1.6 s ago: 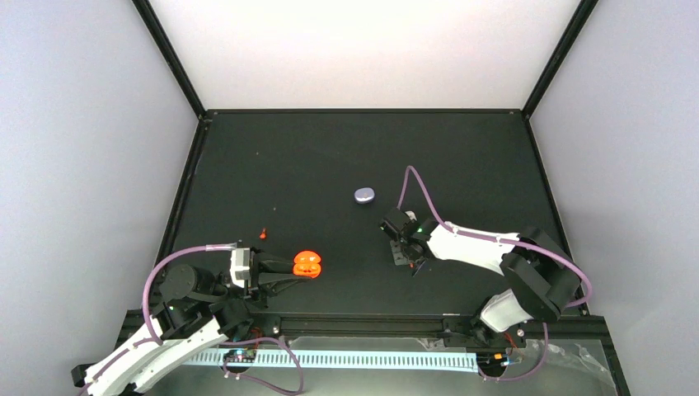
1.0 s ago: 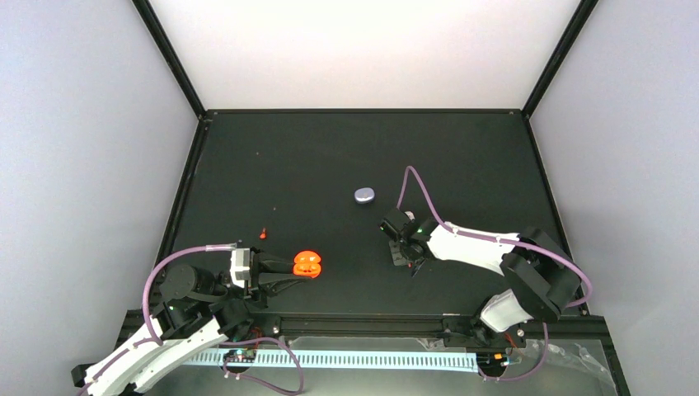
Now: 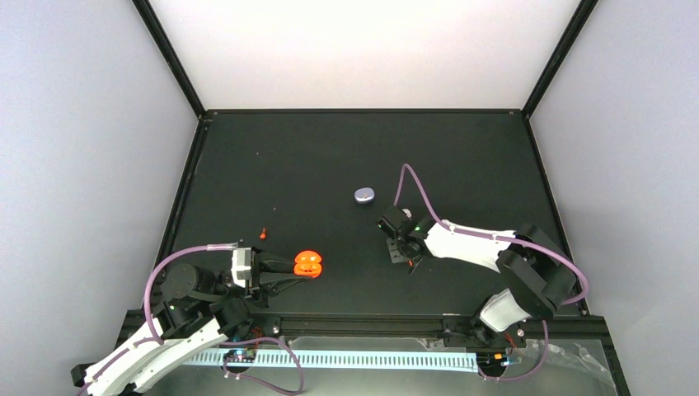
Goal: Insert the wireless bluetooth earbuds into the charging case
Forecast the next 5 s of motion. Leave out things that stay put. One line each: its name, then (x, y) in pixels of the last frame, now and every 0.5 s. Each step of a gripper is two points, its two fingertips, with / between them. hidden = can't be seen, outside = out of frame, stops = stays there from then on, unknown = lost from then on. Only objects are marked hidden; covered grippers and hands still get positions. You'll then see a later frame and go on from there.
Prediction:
orange charging case: (308, 264) (308, 264) (308, 264) (312, 250) (335, 225) (344, 215) (331, 217) stops
orange earbud: (410, 263) (409, 261) (409, 259) hidden (378, 188) (360, 209) (331, 219) (327, 219) (325, 220) stops
left gripper: (307, 265)/(309, 278) (307, 264)/(310, 277) (307, 264)/(310, 277) (312, 252)/(315, 264) (335, 227)/(338, 239) (344, 217)/(347, 229) (331, 219)/(334, 232) stops
right gripper: (394, 261)/(410, 272) (395, 260)/(412, 272) (396, 258)/(414, 272) (390, 206)/(397, 216) (380, 186)/(380, 195) (360, 205)/(359, 215) (333, 213)/(331, 224) (329, 212)/(326, 223) (327, 214)/(324, 224) (326, 216)/(322, 227) (329, 211)/(325, 229)

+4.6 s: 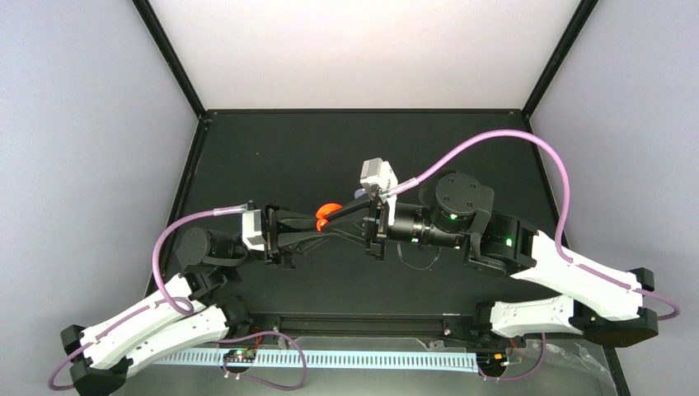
orange charging case: (330, 218) (327, 216) (294, 231) (271, 241) (262, 243) stops
orange earbud: (322, 223) (320, 223) (288, 237) (265, 247) (256, 250) stops
left gripper: (329, 220)/(331, 233) (325, 218)/(329, 231) (294, 233)/(298, 245) (272, 244)/(277, 255) (264, 247)/(269, 257) stops
right gripper: (325, 217)/(322, 228) (330, 209)/(325, 230) (358, 189)/(345, 214) (322, 208)/(318, 227) (261, 230)/(271, 243) (232, 234)/(247, 246) (242, 231)/(257, 243) (247, 230)/(262, 242) (257, 226)/(269, 237) stops

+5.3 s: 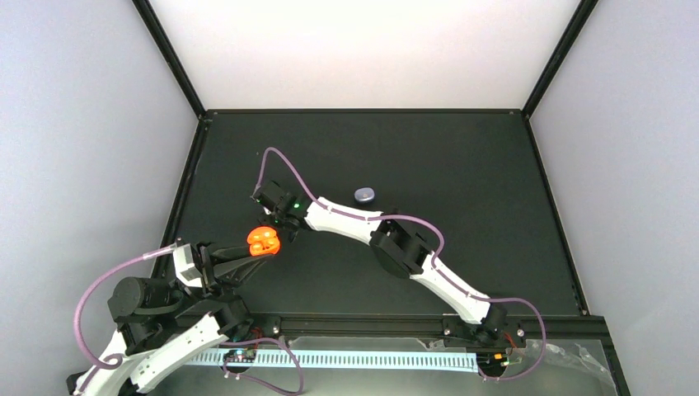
orange charging case: (263, 242) (263, 242) (263, 242) (262, 242) (262, 242) (267, 243) (278, 244) stops
orange earbud: (257, 248) (257, 248) (256, 248) (256, 248) (256, 249) (260, 249) (271, 249) stops
left gripper: (264, 245)/(270, 255) (264, 245)/(270, 255) (264, 245)/(270, 255) (263, 245)/(269, 256) (263, 245)/(269, 256) (268, 246)/(273, 256) (279, 247)/(283, 257) stops
right gripper: (258, 229)/(270, 240) (260, 232)/(271, 241) (262, 234)/(272, 242) (268, 237)/(277, 245) (297, 246)/(305, 250) (351, 261)/(360, 258) (365, 269)/(376, 265) stops

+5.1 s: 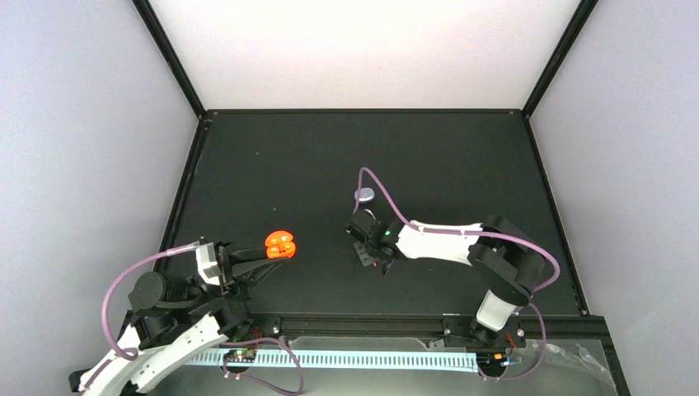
orange charging case: (281, 245) (283, 239) (307, 224) (308, 224) (309, 224) (309, 224) (307, 224) (306, 224) (304, 222) (307, 223) (312, 225)
orange earbud: (274, 251) (276, 245) (300, 231) (302, 231) (303, 231) (302, 230) (300, 230) (300, 230) (297, 229) (300, 230) (304, 232)
orange earbud: (375, 264) hidden (375, 182) (352, 198) (328, 214) (313, 224) (312, 225) (312, 225) (310, 224) (313, 226) (320, 228)
left gripper: (282, 248)/(286, 258) (284, 242)/(289, 253) (308, 228)/(312, 239) (309, 227)/(313, 238) (310, 227)/(314, 238) (309, 226)/(314, 238) (308, 226)/(312, 238) (307, 226)/(312, 238) (305, 224)/(309, 237) (308, 225)/(312, 237) (311, 227)/(315, 240)
right gripper: (365, 266)/(377, 265) (369, 219)/(377, 235) (376, 178)/(375, 189) (352, 191)/(350, 202) (328, 205)/(325, 216) (313, 213)/(309, 224) (312, 214)/(307, 225) (310, 215)/(305, 228) (308, 215)/(304, 235) (352, 186)/(331, 226) (343, 182)/(309, 229)

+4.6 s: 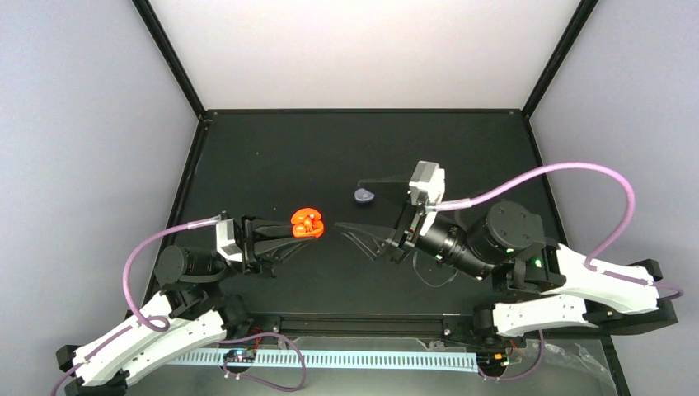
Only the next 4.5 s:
orange charging case: (307, 223) (312, 225) (312, 226) (311, 227) (307, 230) (311, 241) (312, 251) (334, 225) (343, 228) (347, 234)
orange earbud: (300, 230) (305, 232) (305, 233) (303, 234) (300, 237) (303, 247) hidden hidden hidden hidden
orange earbud: (313, 226) (320, 229) hidden (317, 235) (314, 235) (318, 246) hidden hidden hidden hidden
left gripper: (308, 225)/(312, 237) (311, 228)/(316, 241) (311, 229)/(316, 241) (310, 230)/(315, 242) (308, 232)/(312, 245) (311, 243)/(315, 256) (312, 247)/(316, 260) (332, 224)/(336, 234) (343, 222)/(345, 236) (349, 225)/(352, 237)
right gripper: (358, 182)/(335, 224) (342, 182)/(307, 230) (341, 186)/(305, 228) (343, 184)/(307, 225) (364, 168)/(327, 206) (349, 178)/(314, 215) (334, 192)/(308, 232) (366, 189)/(356, 201) (396, 220)/(388, 228) (403, 221)/(395, 229)

